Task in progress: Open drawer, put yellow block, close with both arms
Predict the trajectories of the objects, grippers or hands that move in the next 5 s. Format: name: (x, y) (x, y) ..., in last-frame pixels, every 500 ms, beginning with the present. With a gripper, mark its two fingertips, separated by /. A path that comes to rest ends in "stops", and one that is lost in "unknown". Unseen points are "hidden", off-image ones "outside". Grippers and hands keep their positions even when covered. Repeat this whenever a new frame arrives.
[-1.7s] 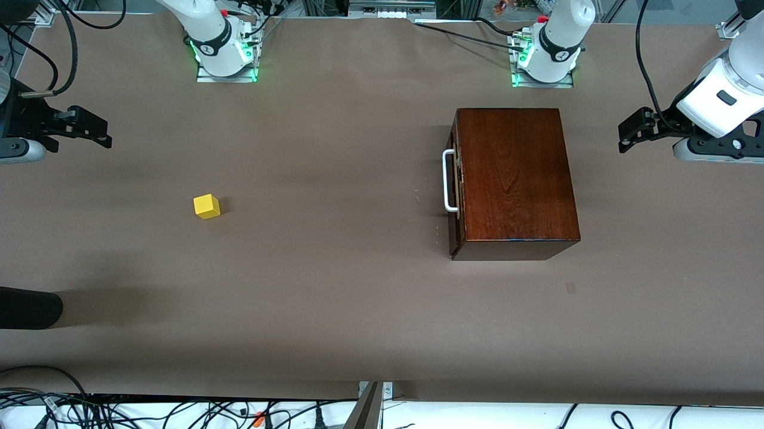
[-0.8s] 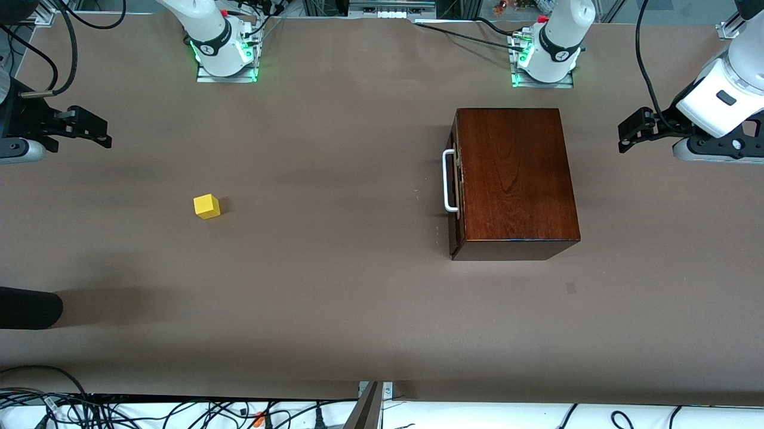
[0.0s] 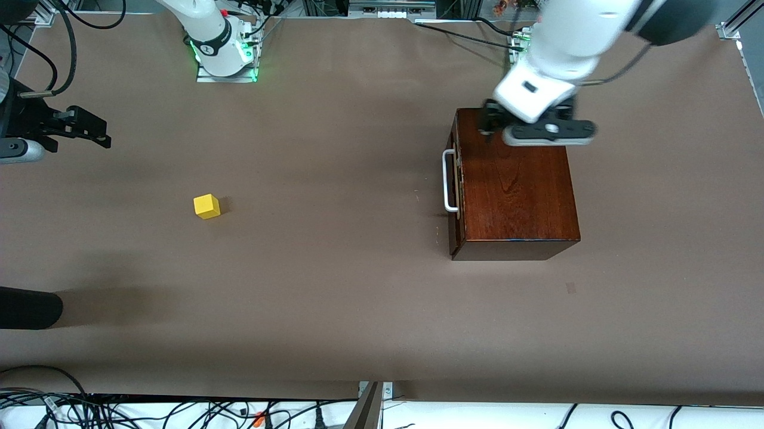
robot's left gripper: (488, 138)/(535, 137) (415, 124)/(458, 120) (408, 153)/(447, 148) (410, 177)/(445, 171) (415, 180)/(449, 175) (417, 185)/(450, 181) (417, 187)/(450, 183) (417, 187)/(450, 184) (414, 189)/(447, 186) (411, 189)/(444, 186) (402, 188)/(434, 186)

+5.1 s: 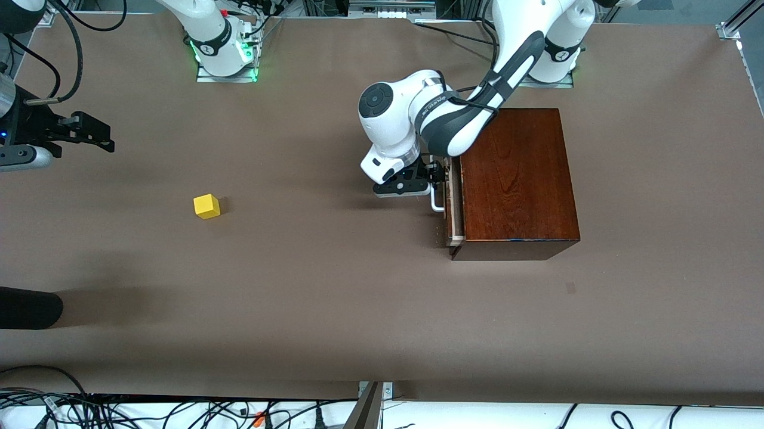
wooden drawer with white handle: (492, 182) (484, 182) (478, 182) (472, 182) (464, 182) (455, 182) (449, 182) stops
robot's left gripper: (401, 188)/(434, 186) (394, 188)/(426, 186) (387, 187)/(419, 186) (381, 188)/(414, 186) (370, 186)/(403, 186) (369, 187)/(402, 186) (353, 184)/(386, 185) (348, 183)/(382, 184) (366, 178)/(402, 179) (440, 173)/(484, 173) (530, 159)/(577, 159)
robot's right gripper: (62, 152)/(111, 148) (79, 170)/(125, 165) (112, 192)/(155, 183) (133, 202)/(171, 191) (160, 206)/(193, 196) (169, 212)/(201, 203) (177, 215)/(208, 208) (183, 212)/(213, 205) (187, 210)/(215, 203) (194, 209)/(214, 204) (203, 213)/(221, 208)

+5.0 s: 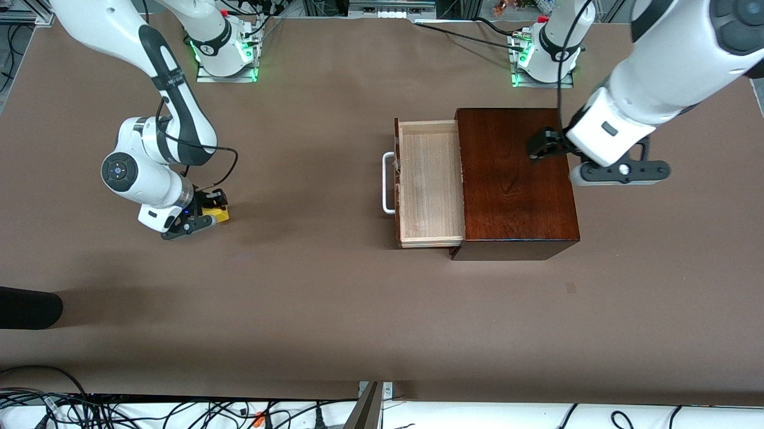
yellow block: (215, 211) (228, 206) (302, 174) (351, 160) (401, 146) (416, 152) (419, 165) (416, 169) stops
robot's left gripper: (532, 159)/(580, 158) (588, 153)/(636, 156) (608, 148)/(655, 152) (615, 150)/(664, 156) stops
robot's right gripper: (205, 214)/(222, 208) (213, 210)/(232, 200) (285, 187)/(302, 171) (378, 155)/(388, 136) (409, 147)/(412, 129) (420, 165)/(420, 147) (419, 174)/(416, 156) (416, 177)/(413, 159) (414, 179)/(413, 161) (413, 180)/(413, 163) (417, 184)/(417, 154)

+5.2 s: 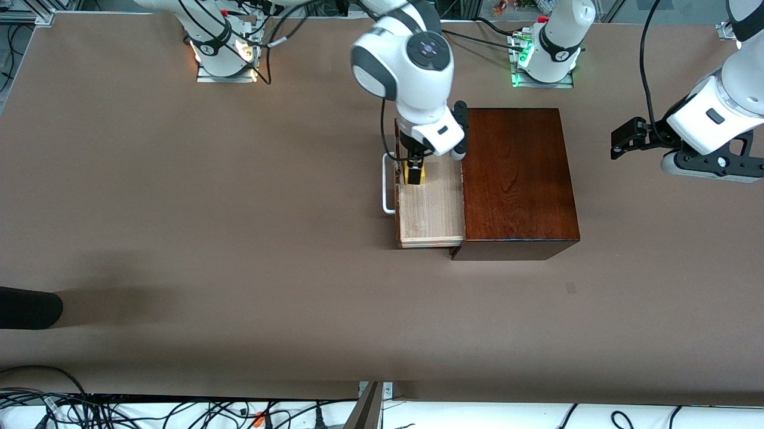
yellow block: (414, 172) (414, 172) (414, 172) (414, 172) (414, 172) (414, 172) (414, 172) (414, 172) (419, 172) (428, 172) (437, 172)
wooden drawer with white handle: (445, 184) (445, 184) (445, 184) (445, 184) (445, 184) (445, 184) (445, 184) (445, 184) (450, 184) (459, 184) (469, 184)
robot's left gripper: (614, 154)/(663, 160) (592, 156)/(641, 164) (510, 137)/(554, 155) (431, 100)/(467, 127) (373, 112)/(393, 145) (371, 147)/(376, 179) (379, 154)/(377, 186) (387, 160)/(385, 191) (393, 161)/(392, 192) (408, 165)/(409, 196) (413, 167)/(416, 199)
robot's right gripper: (412, 182)/(414, 149) (299, 189)/(321, 149) (182, 202)/(218, 164) (134, 187)/(174, 154) (96, 141)/(143, 124) (100, 134)/(149, 123) (87, 135)/(137, 125) (85, 140)/(133, 131) (87, 147)/(135, 138) stops

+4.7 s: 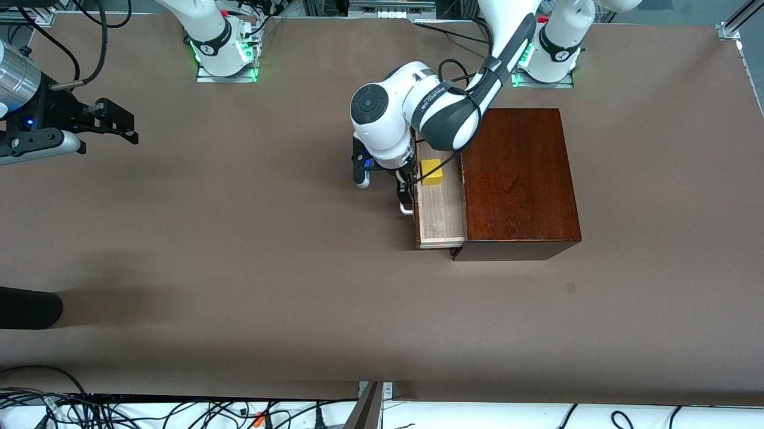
yellow block: (432, 172) (440, 172) (454, 170) hidden hidden hidden hidden hidden hidden hidden hidden
wooden drawer with white handle: (464, 184) (472, 183) (488, 182) (500, 182) stops
robot's left gripper: (409, 165)/(411, 197) (417, 168)/(419, 200) (436, 174)/(439, 207) (453, 177)/(456, 210) (456, 177)/(459, 210) (429, 173)/(445, 203) (435, 158)/(471, 180) (549, 179)/(598, 189) (615, 162)/(666, 166) (616, 155)/(664, 161) (618, 153)/(667, 159)

